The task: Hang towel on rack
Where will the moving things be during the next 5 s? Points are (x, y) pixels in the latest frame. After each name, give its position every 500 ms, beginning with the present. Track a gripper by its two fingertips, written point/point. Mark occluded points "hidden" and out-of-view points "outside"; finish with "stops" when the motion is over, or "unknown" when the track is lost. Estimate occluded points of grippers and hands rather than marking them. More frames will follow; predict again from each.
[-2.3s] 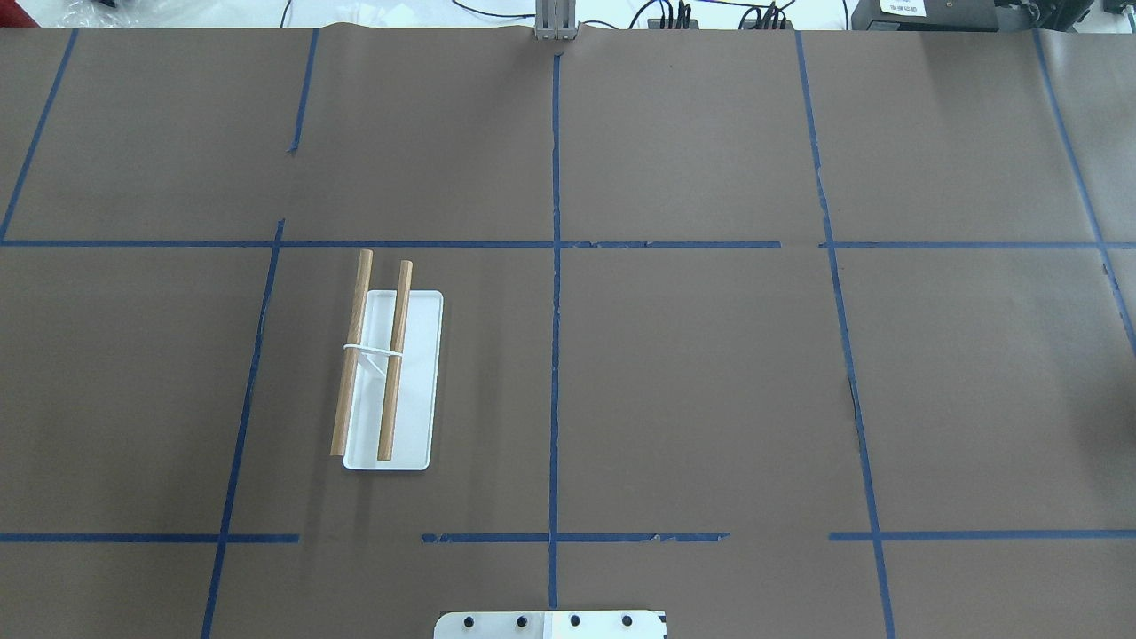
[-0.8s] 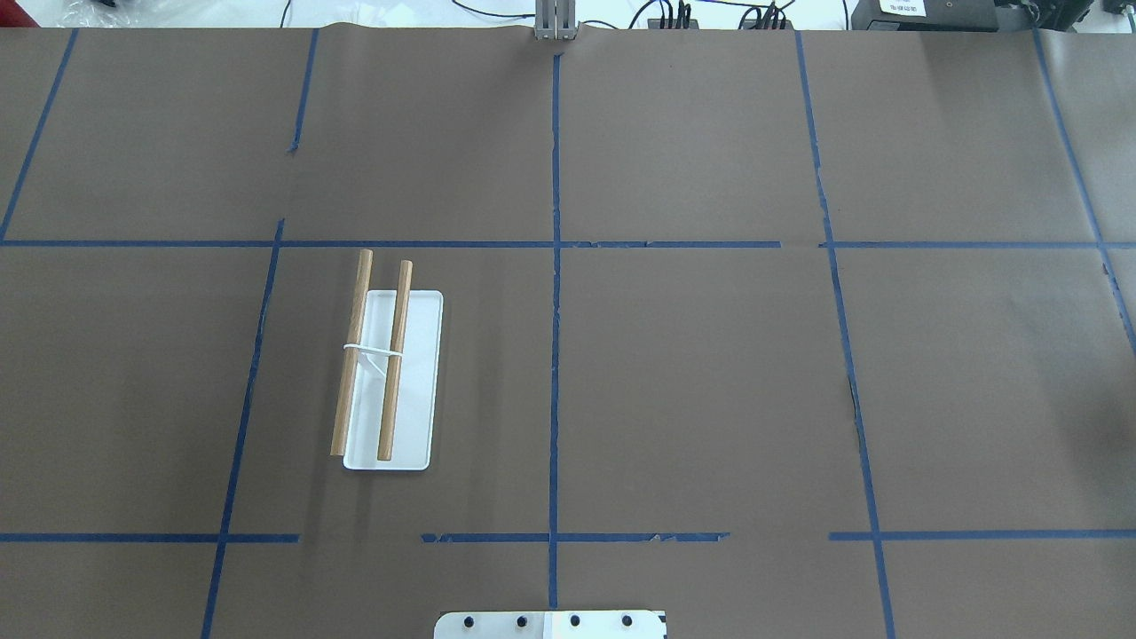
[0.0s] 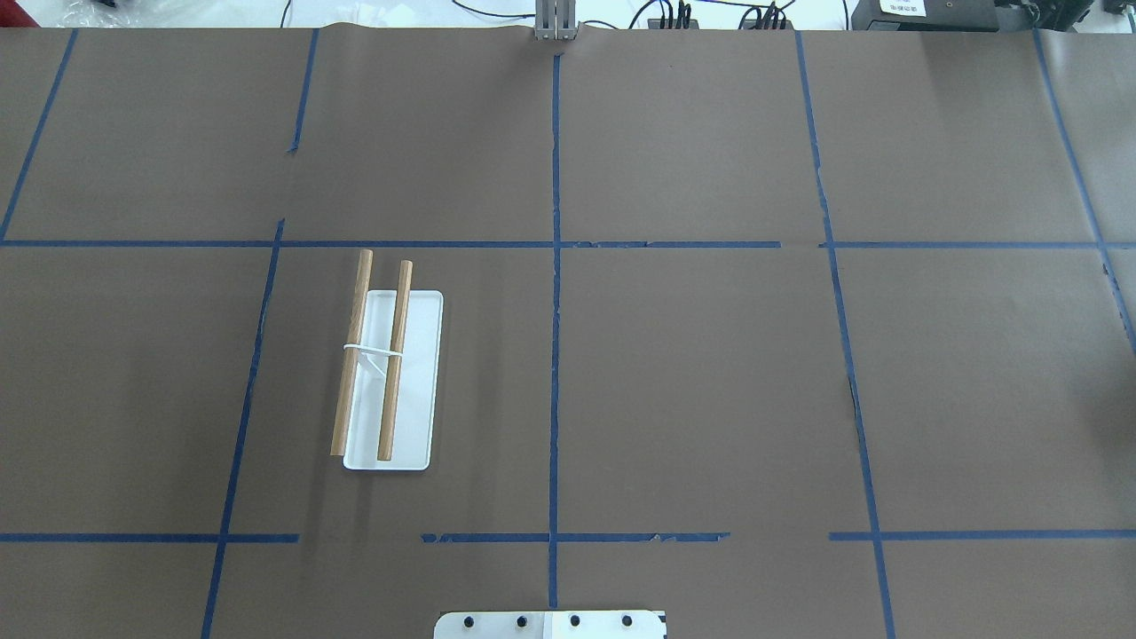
purple towel: hidden hidden hidden hidden (1113, 218) (957, 163) (828, 181) (700, 207) (608, 222) (555, 251) (545, 258)
robot's left gripper: outside outside outside outside outside outside (101, 106)/(165, 93) (311, 172)/(372, 123) (448, 241)/(506, 187) (475, 255)/(530, 198) (482, 255)/(534, 200)
robot's right gripper: outside outside outside outside outside (988, 148)/(991, 144) (832, 166)/(835, 163) (728, 201)/(731, 197) (630, 223)/(632, 219) (593, 252)/(595, 247) (584, 261)/(587, 256)

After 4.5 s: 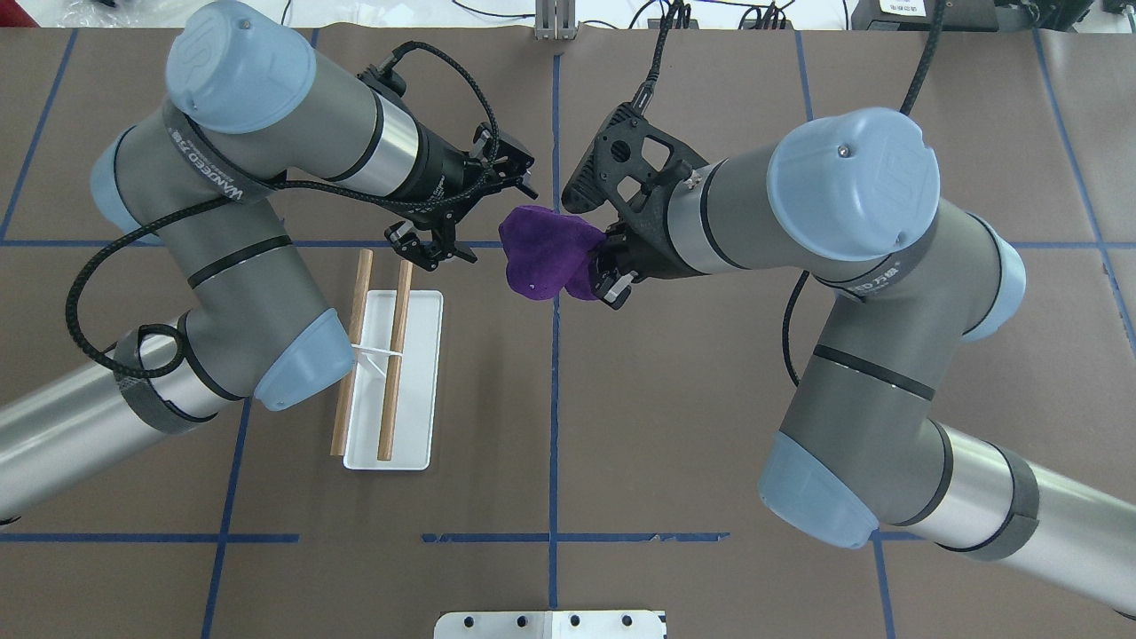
purple towel: (552, 252) (545, 258) (545, 261) (549, 262) (531, 271) (499, 285) (464, 302) (410, 310) (373, 311) (387, 319) (392, 319)
robot's left gripper: (475, 255)/(531, 198) (482, 255)/(534, 201) (511, 236)/(519, 229) (512, 234)/(513, 232) (512, 233)/(513, 232) (504, 236)/(505, 235) (435, 263)/(437, 261) (345, 284)/(346, 284) (265, 293)/(267, 293) (240, 296)/(274, 290) (132, 254)/(198, 265)
robot's right gripper: (592, 253)/(595, 248) (584, 261)/(587, 256) (584, 261)/(587, 256) (587, 262)/(590, 256) (594, 264)/(608, 242) (638, 275)/(683, 211) (740, 242)/(795, 193) (881, 187)/(942, 154) (1016, 166)/(1068, 127) (1057, 171)/(1108, 132) outside

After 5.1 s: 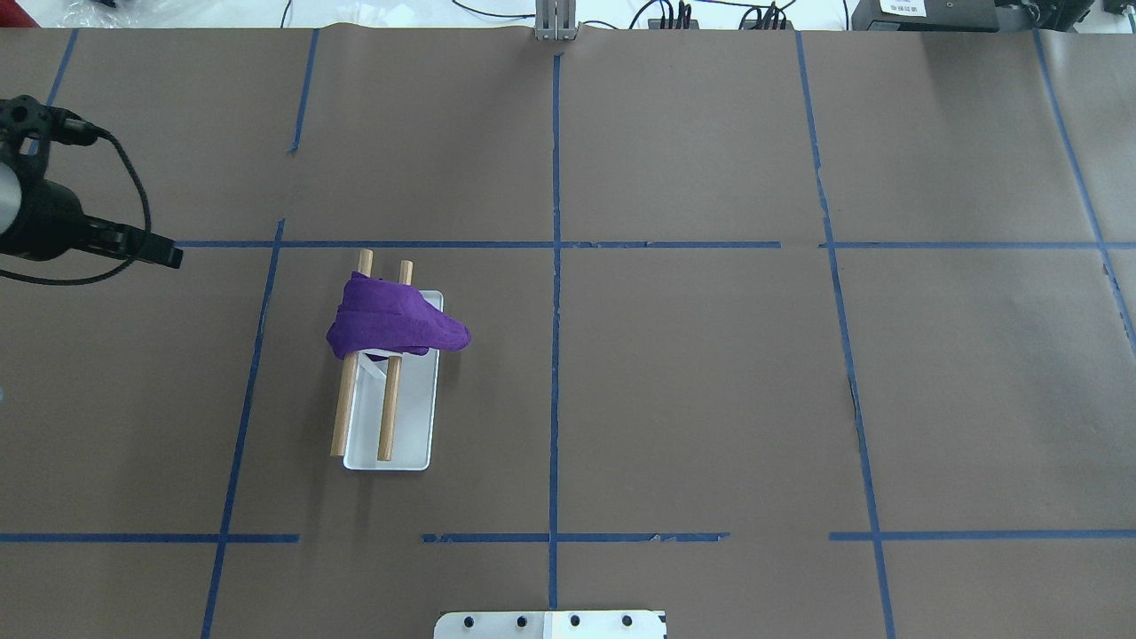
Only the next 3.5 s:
robot's left gripper: (100, 241)/(166, 257) outside outside outside outside stops

